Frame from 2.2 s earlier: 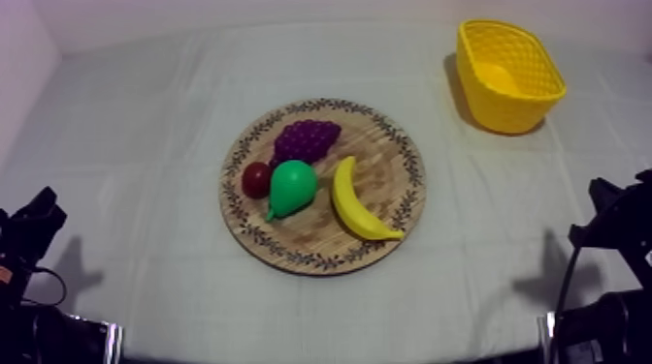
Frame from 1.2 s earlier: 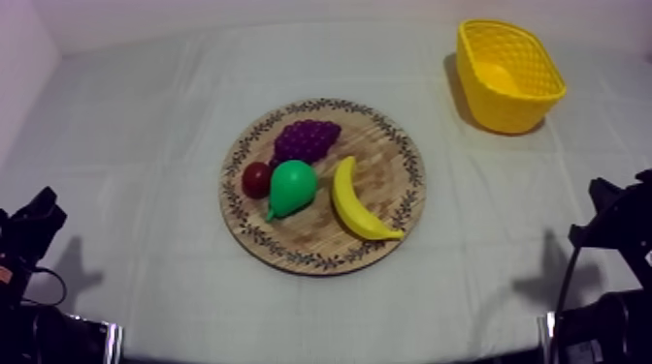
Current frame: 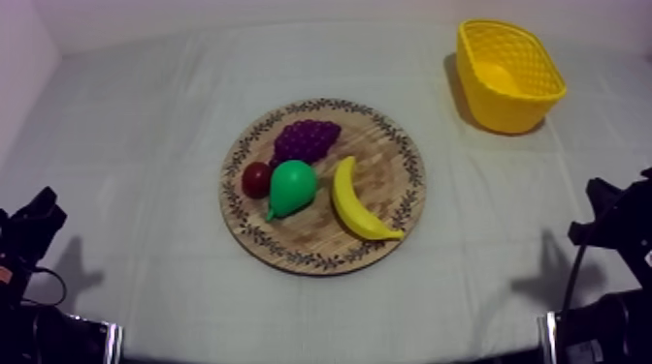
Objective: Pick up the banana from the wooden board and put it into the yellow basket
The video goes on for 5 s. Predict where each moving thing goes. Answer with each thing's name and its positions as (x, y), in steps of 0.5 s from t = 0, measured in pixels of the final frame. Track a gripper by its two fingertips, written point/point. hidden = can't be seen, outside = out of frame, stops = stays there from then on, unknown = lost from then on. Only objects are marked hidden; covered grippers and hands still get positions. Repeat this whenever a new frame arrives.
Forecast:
robot's right gripper: (592, 184)/(593, 184) (589, 184)/(589, 184) (609, 145)/(609, 145) (628, 75)/(628, 75) (598, 40)/(599, 40) (539, 44)/(540, 43) (479, 55)/(479, 54) (445, 79)/(446, 78) (416, 96)/(417, 95) (405, 122)/(407, 121) (380, 158)/(427, 117)

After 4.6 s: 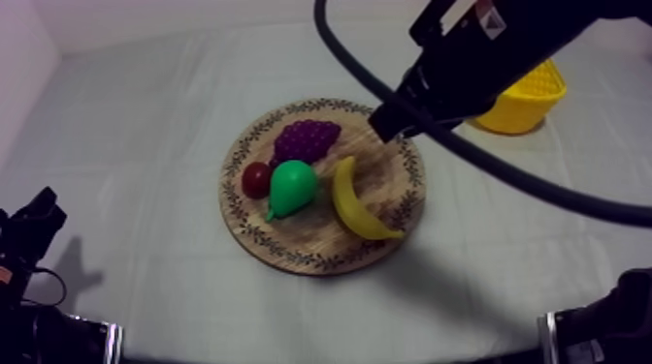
yellow banana: (359, 206) (359, 206) (359, 206) (359, 206) (359, 206) (359, 206) (360, 205) (364, 196) (369, 187) (393, 155) (431, 109)
robot's right gripper: (402, 126)/(407, 121) (376, 167)/(429, 119) (367, 169)/(425, 122) (346, 196)/(400, 153) (329, 199)/(380, 160) (325, 206)/(371, 170) (323, 207)/(367, 174) (332, 201)/(355, 182) (338, 193)/(355, 180) (356, 168)/(374, 155) (391, 112)/(412, 100)

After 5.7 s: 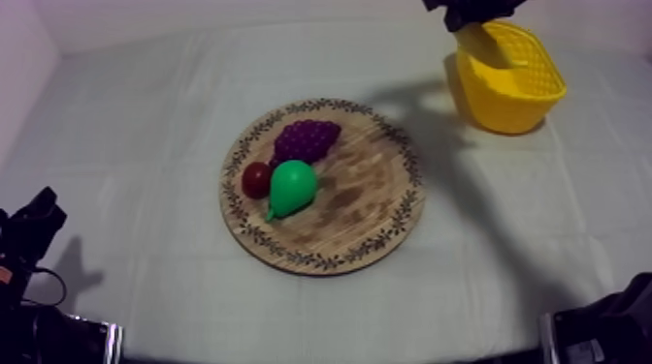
yellow banana: (483, 44) (512, 20) (523, 36) (517, 58) (503, 92) (498, 96) stops
robot's right gripper: (448, 27)/(470, 21) (486, 4)/(506, 3) (505, 22)/(524, 22) (490, 45)/(536, 44) (514, 31)/(539, 31) (549, 36)/(550, 36) (580, 87)/(581, 88) (594, 161)/(594, 161) (593, 170)/(594, 170) (580, 184)/(580, 184) (582, 184)/(583, 184)

